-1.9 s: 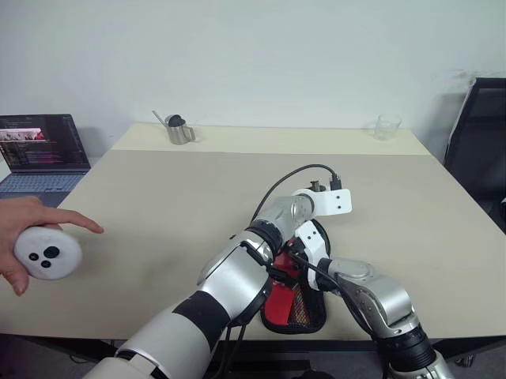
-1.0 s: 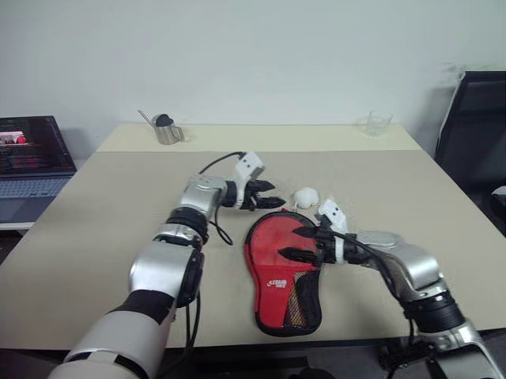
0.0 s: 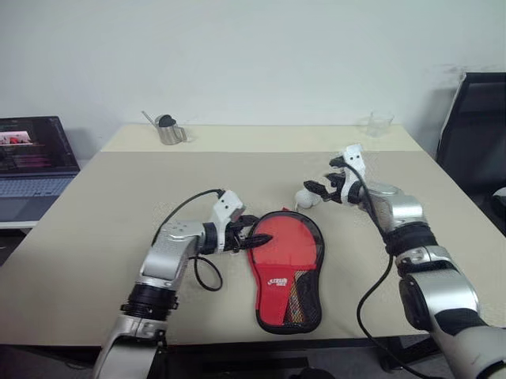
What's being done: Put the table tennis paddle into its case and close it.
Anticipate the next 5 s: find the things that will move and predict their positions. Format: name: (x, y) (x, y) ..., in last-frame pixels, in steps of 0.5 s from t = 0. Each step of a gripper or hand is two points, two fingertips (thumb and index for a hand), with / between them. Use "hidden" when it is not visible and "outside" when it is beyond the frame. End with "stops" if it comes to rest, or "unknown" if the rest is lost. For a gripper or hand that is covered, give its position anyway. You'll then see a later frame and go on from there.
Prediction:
left gripper: (274, 237)/(260, 220) (288, 239)/(271, 225) (293, 239)/(275, 227) stops
right gripper: (304, 183)/(325, 174) (296, 189)/(318, 185) (294, 197)/(312, 196) (293, 199)/(306, 199) (295, 197)/(306, 198) (296, 193)/(308, 194) (295, 184)/(312, 185) (293, 171)/(311, 173) (299, 163)/(305, 164) (296, 174)/(302, 176) (291, 179)/(308, 180)
human hand on the left: outside (1, 273)/(8, 235) (2, 283)/(17, 238) (1, 281)/(11, 244) (0, 282)/(7, 246) outside outside outside outside outside outside

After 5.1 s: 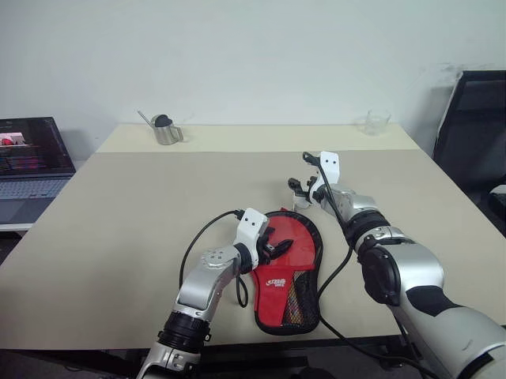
red table tennis paddle case: (285, 271) (285, 271) (285, 271) (286, 271) (291, 272) (292, 272) (292, 273) (289, 275) (282, 281) stops
white plush zipper charm: (304, 197) (303, 197) (302, 196) (303, 194) (321, 199) (330, 209) (333, 214) (336, 223) (332, 233) (333, 213) (332, 216)
left gripper: (293, 241)/(275, 229) (293, 241)/(274, 229) (292, 241)/(274, 229) (292, 241)/(274, 229) (293, 241)/(274, 229) (287, 240)/(269, 229) (288, 240)/(269, 229) (288, 240)/(269, 229) (287, 240)/(269, 229) (288, 240)/(269, 228) (282, 238)/(264, 226)
right gripper: (289, 181)/(309, 182) (291, 189)/(306, 190) (291, 200)/(300, 200) (292, 198)/(299, 199) (316, 203)/(320, 201) (329, 217)/(332, 213) (333, 223)/(336, 219) (336, 232)/(339, 227) (334, 243)/(339, 236) (332, 222)/(336, 218) (327, 223)/(337, 215)

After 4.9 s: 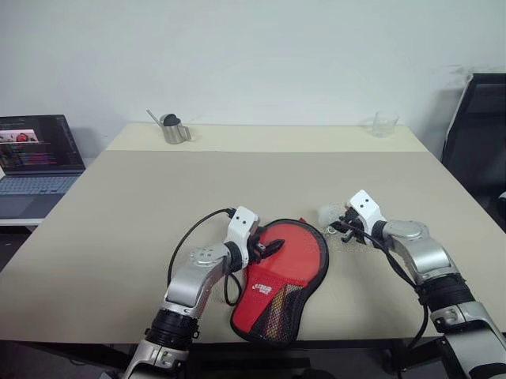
red table tennis paddle case: (282, 281) (282, 281) (282, 281) (279, 280) (276, 279) (270, 277) (263, 277) (265, 276) (267, 265) stops
white plush zipper charm: (330, 216) (334, 219) (336, 221) (333, 220) (330, 220) (324, 218) (317, 216) (317, 216) (315, 216) (316, 216) (328, 218)
left gripper: (285, 240)/(266, 228) (274, 233)/(258, 219) (258, 236)/(242, 220) (257, 238)/(242, 222) (256, 238)/(241, 223) (257, 237)/(242, 221) (257, 235)/(243, 220) (257, 236)/(242, 221) (257, 235)/(241, 220) (262, 235)/(246, 218) (275, 222)/(260, 205)
right gripper: (329, 225)/(335, 220) (323, 217)/(342, 201) (307, 228)/(322, 212) (305, 231)/(317, 217) (304, 230)/(310, 219) (291, 225)/(292, 217) (279, 223)/(276, 216) (280, 226)/(276, 216) (278, 220)/(277, 208) (271, 217)/(280, 205) (324, 141)/(344, 125)

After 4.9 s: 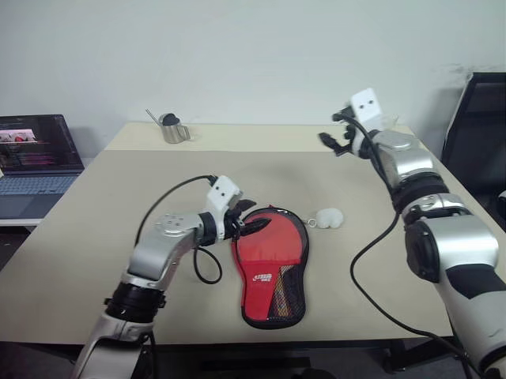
white plush zipper charm: (329, 219) (323, 217) (323, 217) (323, 217) (320, 217) (317, 217) (317, 223) (319, 235) (324, 253) (330, 291) (331, 330)
left gripper: (271, 220)/(257, 203) (293, 230)/(273, 215) (295, 236)/(275, 219) (296, 242)/(277, 223) (295, 242)/(275, 223) (293, 242)/(273, 223) (294, 242)/(274, 224) stops
right gripper: (319, 134)/(338, 115) (348, 167)/(367, 162) (347, 179)/(366, 175) (346, 189)/(366, 186) (328, 201)/(343, 200) (310, 212)/(321, 214) (311, 222)/(318, 222) (315, 235)/(322, 231) (322, 255)/(328, 247) (332, 296)/(335, 283) (337, 334)/(338, 316)

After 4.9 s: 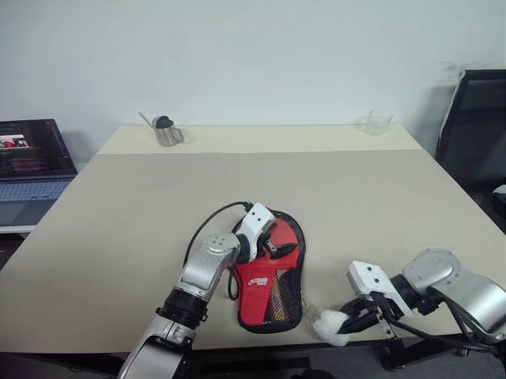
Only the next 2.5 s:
white plush zipper charm: (332, 328) (329, 337) (324, 353) (317, 365) (305, 361) (311, 360)
left gripper: (297, 245)/(277, 225) (291, 248)/(272, 228) (288, 250)/(269, 229) (278, 246)/(260, 226) (221, 216)/(202, 193) (138, 257)/(124, 226)
right gripper: (338, 332)/(338, 315) (337, 342)/(335, 321) (336, 354)/(326, 323) (332, 317)/(319, 277) (338, 232)/(339, 203) (355, 225)/(353, 195)

